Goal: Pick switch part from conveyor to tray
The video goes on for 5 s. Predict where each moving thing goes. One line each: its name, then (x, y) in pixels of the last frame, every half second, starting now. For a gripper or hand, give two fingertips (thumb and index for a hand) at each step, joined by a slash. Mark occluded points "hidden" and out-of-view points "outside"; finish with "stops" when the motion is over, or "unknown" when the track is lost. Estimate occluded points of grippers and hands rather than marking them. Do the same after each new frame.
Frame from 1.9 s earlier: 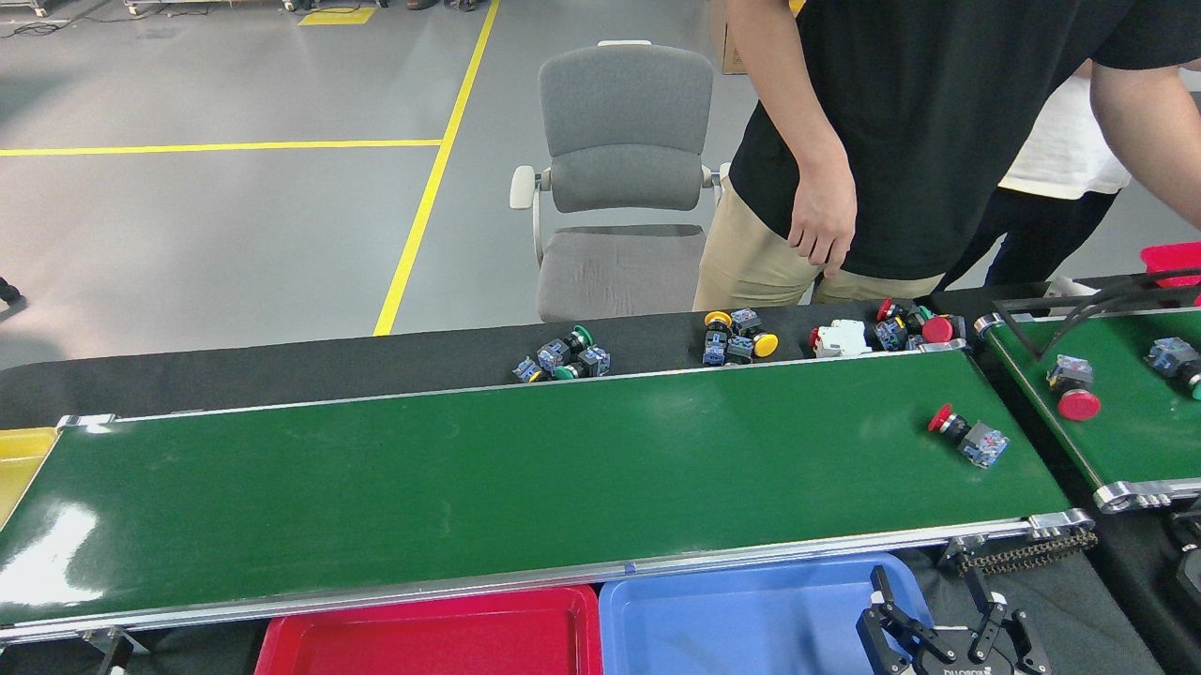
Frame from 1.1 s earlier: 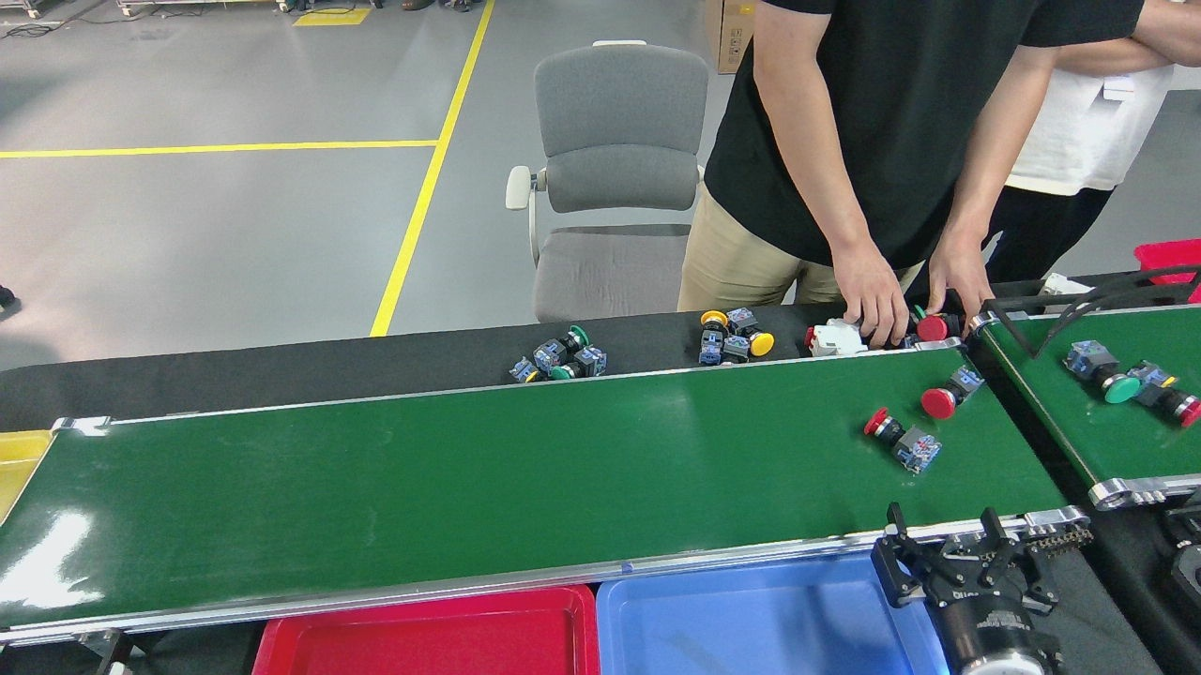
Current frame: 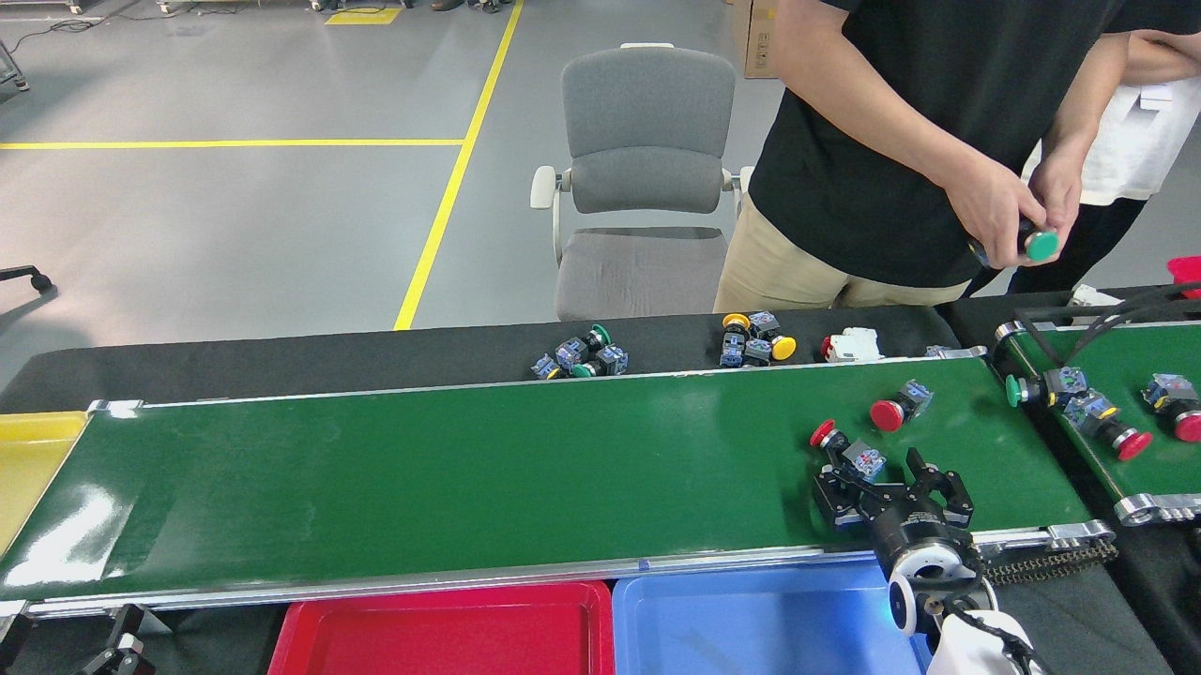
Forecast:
small red push-button switch: (848, 452) (823, 447) (520, 593) hidden hidden hidden hidden hidden hidden hidden hidden
red push-button switch: (903, 405) (872, 409) (835, 412) (793, 412) (759, 415) (733, 419) (703, 422) (666, 422) (621, 424) (570, 426) (536, 428)
green push-button switch: (1045, 388) (1014, 431) (979, 433) (936, 431) (902, 433) (875, 439) (844, 444) (807, 444) (758, 446) (708, 445) (671, 447)
red push-button switch: (1109, 426) (1004, 471) (940, 474) (895, 474) (861, 477) (832, 481) (797, 485) (543, 571) (380, 649) stops
red push-button switch: (1175, 407) (1133, 413) (1069, 422) (995, 426) (944, 431) (919, 437) (889, 443) (854, 444) (805, 442) (754, 441) (718, 443)
green push-button switch: (1017, 246) (929, 308) hidden hidden (1047, 476) (1003, 497) (970, 504) (931, 506) (880, 504) (826, 499) (787, 501)
red push-button switch: hidden hidden (1050, 265) (1096, 344) (1109, 391) (1054, 408) (1002, 426) (968, 427) (920, 425) (869, 420) (834, 422)
white circuit breaker: (1094, 300) (1101, 302) (1097, 302) (1090, 298) (1131, 268) (1174, 351) (1159, 407) (1119, 409) (1045, 422) (991, 424) (956, 426)
white circuit breaker: (852, 347) (856, 349) (855, 349) (848, 345) (866, 323) (878, 299) (771, 295) (775, 308) (890, 244) (1174, 363) (1167, 396)
yellow push-button switch: (734, 341) (739, 341) (739, 341) (730, 340) (730, 341) (741, 341) (736, 343) (746, 344) (885, 288) (1168, 398) (1100, 403)
yellow push-button switch: (771, 336) (777, 337) (776, 337) (768, 335) (768, 335) (779, 337) (777, 339) (819, 327) (970, 261) hidden hidden
green push-button switch: (758, 351) (764, 352) (763, 352) (754, 350) (754, 350) (766, 352) (770, 354) (803, 316) (934, 246) hidden (1188, 364)
red push-button switch: (942, 352) (948, 354) (947, 354) (939, 351) (939, 351) (950, 355) (957, 354) (773, 355) (772, 358) (756, 354) (755, 354)
hand on the left: (1042, 219)/(1011, 264) (955, 301)/(914, 327) (1114, 382)/(1127, 414) (970, 350)/(942, 377) (894, 313)/(848, 336) (901, 286)/(854, 315) (790, 274)/(747, 310) (780, 286)/(764, 338) (880, 232)/(885, 284) (1105, 367)/(1140, 410) (1008, 361)/(1022, 396)
hand on the right: (1032, 210)/(1045, 257) (965, 285)/(980, 317) (1031, 242)/(1044, 269) (1046, 279)/(1087, 289) (1096, 267)/(1154, 277) (1063, 263)/(1078, 282) (954, 343)/(974, 356) (823, 305)/(825, 346) (942, 234)/(951, 274) outside outside
robot's left gripper: (29, 619)/(132, 611) (31, 613)/(134, 606) (35, 614)/(137, 607) (38, 619)/(139, 611) (40, 620)/(142, 613) (43, 614)/(144, 607) (68, 591)/(166, 587) (69, 591)/(166, 588) (96, 579)/(189, 584) (381, 451)/(446, 493) (442, 440)/(499, 475)
robot's right gripper: (906, 456)/(837, 457) (837, 446)/(836, 446) (572, 552)/(520, 622) (626, 521)/(558, 585) (920, 574)/(829, 555) (906, 495)/(823, 485) (801, 479)/(800, 478) (574, 543)/(507, 603) (682, 554)/(607, 585) (890, 554)/(805, 543) (836, 507)/(760, 500)

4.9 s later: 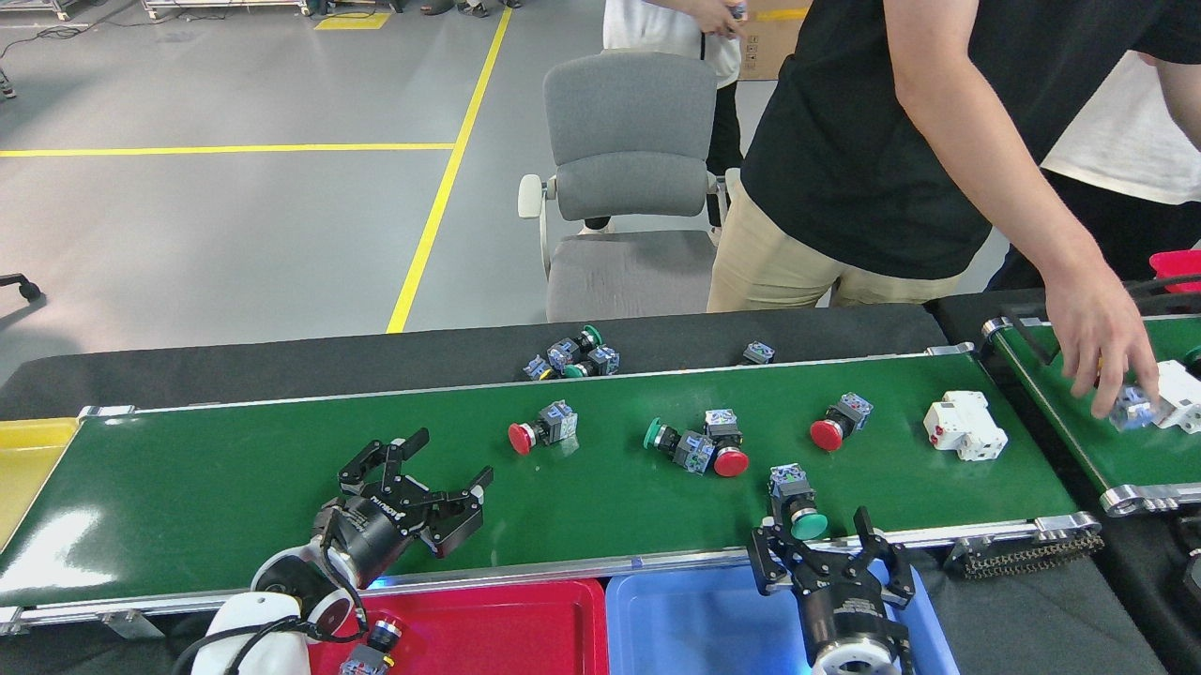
red push-button switch: (544, 427) (504, 431) (459, 436) (457, 451) (510, 649) hidden hidden hidden hidden hidden hidden
green push-button switch: (679, 446) (639, 448) (591, 450) (550, 453) (540, 454) (524, 452) (499, 450) (473, 447) (403, 458) (353, 454) (320, 452)
red push-button switch: (372, 649) (370, 649) (364, 653) (362, 654) (382, 647) (399, 638) (409, 634) (418, 629) (395, 641) (385, 645) (384, 644)
red push-button switch: (726, 443) (686, 444) (638, 446) (597, 451) (589, 454) (571, 454) (546, 452) (518, 449) (450, 457) (402, 446) (363, 443)
green push-button switch: (796, 501) (754, 502) (533, 622) hidden hidden hidden hidden hidden hidden hidden hidden
red push-button switch: (843, 422) (802, 422) (754, 422) (717, 427) (711, 433) (695, 439) (672, 439) (645, 439) (579, 440) (532, 442) (491, 444)
white circuit breaker: (965, 426) (924, 426) (875, 424) (838, 428) (835, 441) (822, 450) (797, 454) (774, 448) (778, 571) (806, 654) (807, 669)
white circuit breaker: (1178, 396) (1123, 396) (1050, 393) (998, 420) (1000, 445) (991, 461) (968, 467) (940, 472) (868, 460) (821, 456) (778, 456)
yellow push-button switch: (1130, 401) (987, 407) (921, 409) (887, 412) (887, 426) (877, 437) (854, 441) (827, 428) (759, 417) (714, 416) (673, 418)
yellow push-button switch: hidden hidden hidden (1190, 354) (1197, 379) (1195, 401) (1180, 416) (1148, 438) (1022, 435) (957, 435) (917, 436)
green push-button switch: (1195, 362) (1158, 373) (1096, 370) (1053, 373) (1059, 410) (1066, 449) (1041, 459) (1015, 466) (943, 450) (894, 446) (853, 447)
red push-button switch: (756, 354) (752, 353) (714, 351) (767, 292) hidden hidden hidden hidden (1128, 407) (1057, 423) (975, 428)
green push-button switch: (572, 347) (569, 347) (556, 351) (550, 352) (702, 243) (1082, 233) hidden hidden (1197, 367) (1189, 411) (1146, 435)
red push-button switch: (542, 369) (541, 369) (530, 369) (548, 369) (695, 286) (1111, 246) hidden hidden hidden (1173, 369) (1144, 374)
green push-button switch: (593, 364) (590, 364) (563, 364) (557, 361) (700, 258) (1085, 240) (1162, 268) hidden hidden hidden hidden
hand on the left: (1077, 379)/(1102, 414) (742, 294)/(717, 325) (594, 347)/(548, 365) (568, 357)/(535, 376) (702, 270)/(678, 305) (1091, 222)/(1090, 276) (1173, 277)/(1152, 315) outside (1088, 225)/(1103, 253) (837, 234)/(825, 260) (763, 255)/(743, 268)
hand on the right: outside (1008, 229)/(1006, 259) (750, 329)/(777, 341) (752, 274)/(770, 302) outside (1077, 219)/(1102, 259) outside outside outside (1102, 238)/(1118, 261) (1002, 277)/(1000, 293)
robot's left gripper: (433, 438)/(491, 475) (456, 423)/(512, 455) (441, 428)/(479, 441) (467, 446)/(469, 446) (485, 628)/outside (290, 553)/(371, 572) (198, 575)/(284, 577) (383, 485)/(455, 506) (371, 489)/(442, 503) (342, 468)/(413, 472) (313, 454)/(385, 453)
robot's right gripper: (857, 513)/(778, 505) (754, 496)/(750, 495) (556, 565)/(489, 632) (711, 550)/(637, 584) (918, 591)/(832, 575) (909, 490)/(826, 488) (847, 478)/(771, 483) (773, 448)/(766, 449) (745, 531)/(733, 540) (866, 592)/(808, 634) (859, 528)/(781, 528)

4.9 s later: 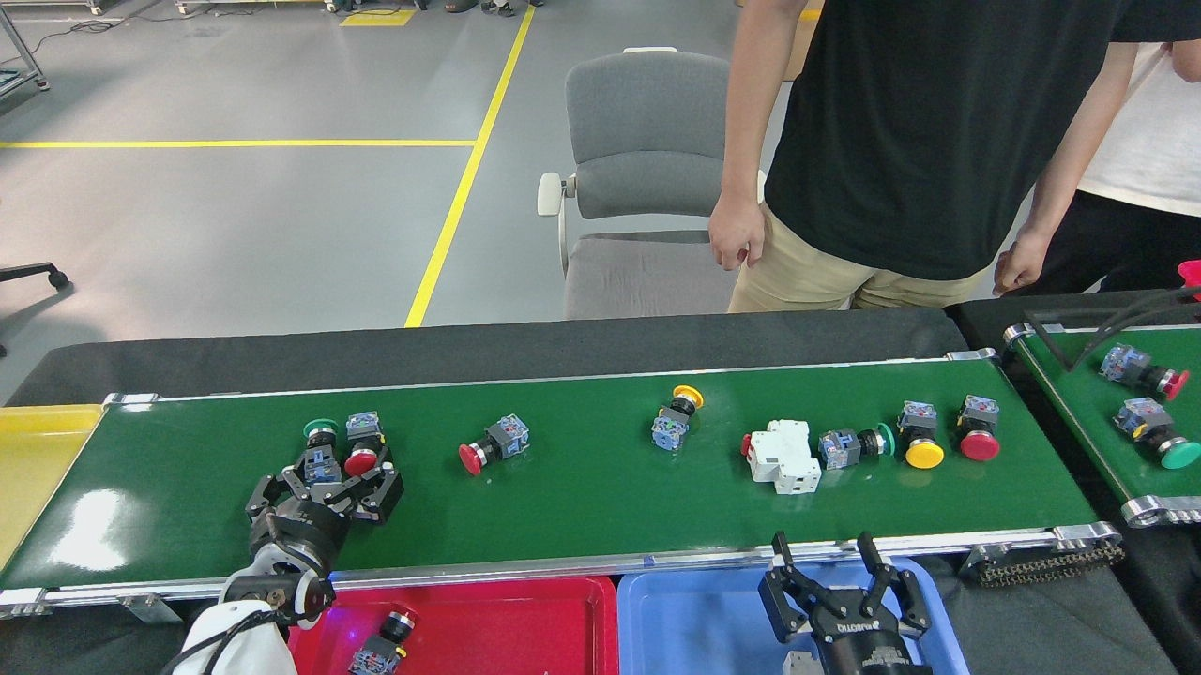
green push-button switch: (321, 454) (317, 442) (394, 513) (478, 599) (480, 624) (478, 623) (477, 621) (476, 620) (480, 616) (494, 612) (494, 611)
red push-button switch: (383, 645) (393, 640) (412, 629) (424, 624) (409, 633) (407, 632) (406, 631) (404, 630) (410, 625) (427, 619) (428, 619)
red push-button switch: (364, 444) (354, 437) (430, 522) (525, 640) (536, 673) (535, 673) (534, 673) (532, 673) (536, 671) stops
red push-button switch: (493, 444) (470, 443) (469, 435) (451, 430) (387, 440) (349, 439) (313, 439) (286, 439) (310, 440) (378, 458) (459, 642)
white circuit breaker: (781, 456) (756, 459) (751, 465) (763, 500) (768, 641) (751, 658) (740, 662) (737, 662) (740, 662) (757, 665) (760, 666)
yellow push-button switch: (676, 418) (654, 419) (652, 421) (634, 422) (571, 424) (533, 422) (496, 422) (459, 422) (429, 419) (431, 415) (402, 414)
yellow push-button switch: (919, 435) (898, 440) (899, 454) (883, 461) (816, 452) (775, 451) (734, 449) (694, 448) (668, 447) (685, 438) (565, 553)
green push-button switch: (856, 446) (833, 450) (831, 460) (817, 466) (751, 460) (708, 458) (668, 458) (632, 456) (595, 456) (577, 454) (543, 454)
red push-button switch: (978, 427) (958, 435) (963, 452) (949, 461) (879, 449) (838, 448) (793, 444) (752, 436) (725, 431) (715, 424) (682, 427)
green push-button switch: (1156, 431) (1080, 462) (1062, 496) (1048, 509) (974, 492) (931, 491) (889, 489) (848, 487) (812, 487) (793, 494) (755, 495)
red push-button switch: (1145, 371) (1137, 389) (1128, 436) (1091, 465) (1014, 449) (972, 448) (932, 447) (891, 445) (857, 446) (842, 453) (807, 454)
green push-button switch: hidden hidden hidden hidden (1152, 424) (1057, 426) (980, 445) (930, 458) (894, 461) (881, 468) (845, 470)
hand on the left: (758, 253)/(738, 266) (794, 271)/(779, 283) (838, 295)/(823, 304) (867, 304)/(848, 314) (800, 262)/(781, 273) (837, 289)/(800, 300) (857, 284)/(810, 304) (838, 286)/(803, 305) (831, 300)/(807, 315) (858, 309)/(833, 320) (864, 306)/(837, 319)
hand on the right: (1000, 276)/(1000, 292) (1014, 286)/(1002, 300) (1062, 297)/(1049, 318) (1087, 299)/(1083, 327) (1041, 296)/(1046, 312) (1040, 296)/(1038, 314) (1035, 300)/(1036, 316) (1031, 305)/(1036, 318) (1031, 307)/(1034, 320) (1062, 320)/(1069, 331) (1071, 324)/(1082, 334)
robot's left gripper: (320, 460)/(391, 459) (315, 445)/(350, 441) (434, 480)/(453, 490) (444, 565)/(499, 626) (163, 590)/(250, 593) (259, 463)/(330, 480) (262, 446)/(327, 459) (263, 438)/(329, 448) (302, 428)/(353, 437) (387, 446)/(391, 448) (471, 594)/(522, 666)
robot's right gripper: (864, 545)/(787, 544) (802, 483)/(726, 492) (792, 480)/(719, 485) (754, 467)/(752, 467) (812, 599)/(756, 661) (915, 530)/(831, 522) (834, 467)/(756, 463) (729, 452)/(655, 459) (717, 457)/(650, 464) (696, 441)/(694, 441) (620, 542)/(547, 592)

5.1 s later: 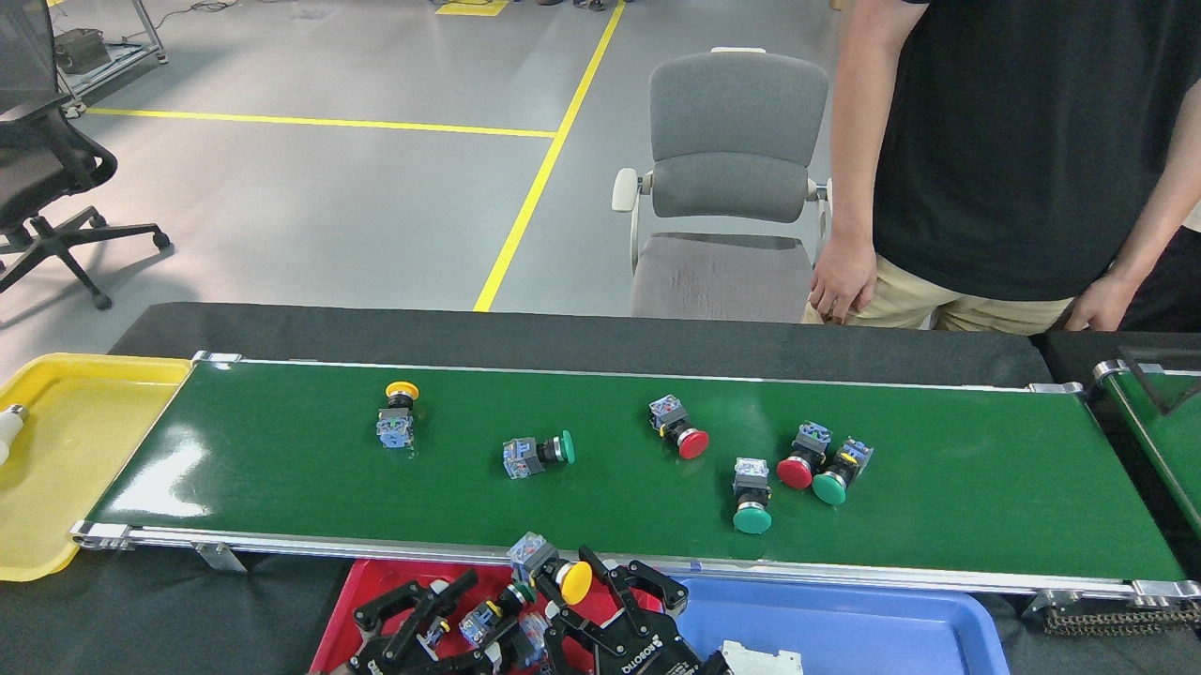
green push-button switch: (493, 611) (479, 615) (464, 618) (460, 619) (460, 618) (467, 614) (482, 608) (482, 609) (475, 613) (462, 620) (450, 626)
red push-button switch: (540, 669) (527, 663) (516, 665) (513, 664) (512, 663) (518, 660) (531, 657) (532, 657) (531, 661) (525, 665) (516, 666)
yellow push-button switch: (398, 414) (360, 414) (307, 421) (270, 422) (253, 417) (255, 410) (259, 400) (231, 396) (191, 398) (129, 416) (78, 441)
yellow push-button switch: (550, 568) (578, 626) (571, 634) (567, 634) (566, 632) (572, 629) (586, 629) (594, 631) (597, 634) (590, 636) (579, 637)
green push-button switch: (539, 454) (497, 452) (445, 455) (405, 456) (367, 455) (355, 445) (365, 427) (335, 424) (294, 425) (242, 430) (188, 439)
red push-button switch: (677, 427) (639, 426) (588, 426) (550, 424) (511, 424) (483, 421) (470, 415) (439, 413) (398, 413) (346, 418) (295, 423)
green push-button switch: (751, 495) (709, 493) (654, 492) (614, 488) (571, 486) (538, 484) (519, 481) (484, 479) (442, 479) (388, 483) (334, 489)
red push-button switch: (803, 454) (762, 452) (710, 449) (670, 447) (638, 436) (614, 420) (594, 410) (562, 408) (522, 407) (472, 409) (421, 413)
green push-button switch: (841, 471) (799, 469) (746, 464) (704, 460) (667, 454) (639, 446) (621, 468) (557, 556) (518, 598) (503, 599) (492, 603)
hand on the left: (865, 306)/(837, 319) (854, 301)/(827, 315) (792, 277)/(770, 296) (719, 259)/(698, 272) (670, 285)/(653, 297) (643, 311)/(627, 324) (641, 308)/(626, 319) (620, 306)/(606, 315) (612, 307)/(598, 317) (602, 308)/(586, 320) (584, 309)/(568, 321)
hand on the right: (1072, 324)/(1083, 334) (1055, 321)/(1065, 332) (986, 310)/(1000, 321) (864, 268)/(879, 280) (823, 257)/(838, 268) (813, 261)/(827, 272) (820, 278)/(831, 288) (809, 294)/(823, 305) (807, 297)/(819, 309) (798, 291)/(807, 304) (780, 288)/(788, 301)
robot's left gripper: (466, 584)/(521, 654) (217, 539)/(295, 547) (203, 493)/(281, 498) (209, 432)/(282, 431) (215, 429)/(267, 423) (282, 429)/(290, 428) (419, 460)/(425, 462) (381, 515)/(444, 556) (250, 497)/(326, 517) (262, 522)/(337, 545) (275, 513)/(349, 532)
robot's right gripper: (613, 547)/(539, 600) (725, 508)/(645, 534) (916, 581)/(828, 562) (785, 489)/(706, 497) (676, 446)/(605, 464) (654, 438)/(624, 446) (619, 448)/(618, 448) (615, 533)/(550, 590) (730, 488)/(656, 521) (1095, 643)/(997, 617) (1121, 636)/(1019, 609)

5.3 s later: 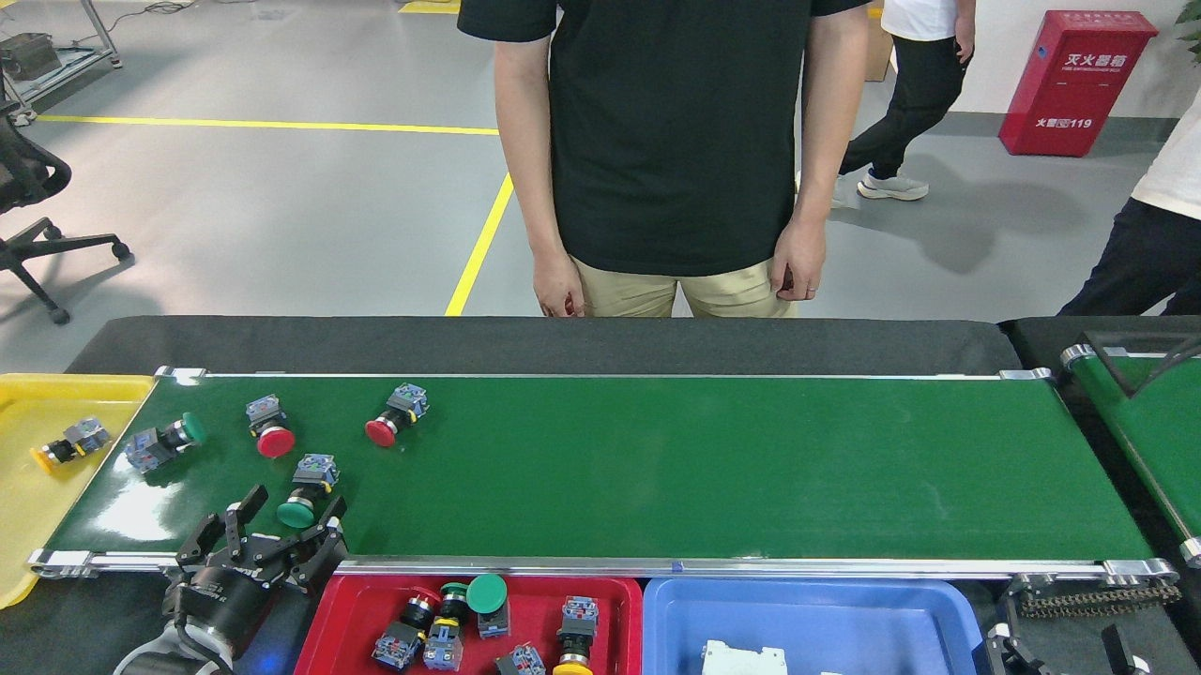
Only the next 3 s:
green push-button switch: (447, 628) (415, 639) (418, 639) stops
red push-button switch: (405, 630) (370, 647) (377, 647) (382, 648) stops
red push-button switch: (514, 668) (484, 669) (487, 669) stops
white circuit breaker: (743, 666) (711, 658) (716, 660) stops
yellow push-button switch: (71, 444) (10, 482) (14, 478) (15, 477) (17, 472) (12, 464) (15, 461)
yellow push-button switch: (576, 637) (544, 641) stops
green push-button switch: (163, 443) (62, 479) (11, 507) stops
red push-button switch: (270, 426) (179, 454) (144, 455) (110, 456) (67, 464) (25, 487) (32, 484)
green push-button switch: (308, 491) (227, 518) (309, 602) (341, 634) (349, 637) stops
red push-button switch: (396, 414) (311, 433) (277, 435) (244, 437) (206, 437) (168, 439) (146, 439)
green push-button switch: (490, 604) (454, 615) stops
hand on the left: (578, 308)/(563, 321) (529, 315)/(512, 328) (533, 315)/(517, 328) (536, 313)/(521, 327) stops
hand on the right: (775, 287)/(783, 300) (719, 281)/(726, 294) (724, 283)/(731, 296) (727, 283)/(735, 296) stops
robot's left gripper: (270, 489)/(342, 502) (244, 509)/(263, 509) (286, 585)/(335, 604) (245, 601)/(321, 628) (130, 594)/(219, 597) (106, 601)/(198, 602) (80, 614)/(175, 612)
robot's right gripper: (1115, 634)/(1015, 608) (1072, 567)/(978, 551) (1069, 569)/(975, 554) (1069, 575)/(975, 559) (1033, 567)/(942, 559) (1020, 586)/(931, 579) (1048, 587)/(956, 574)

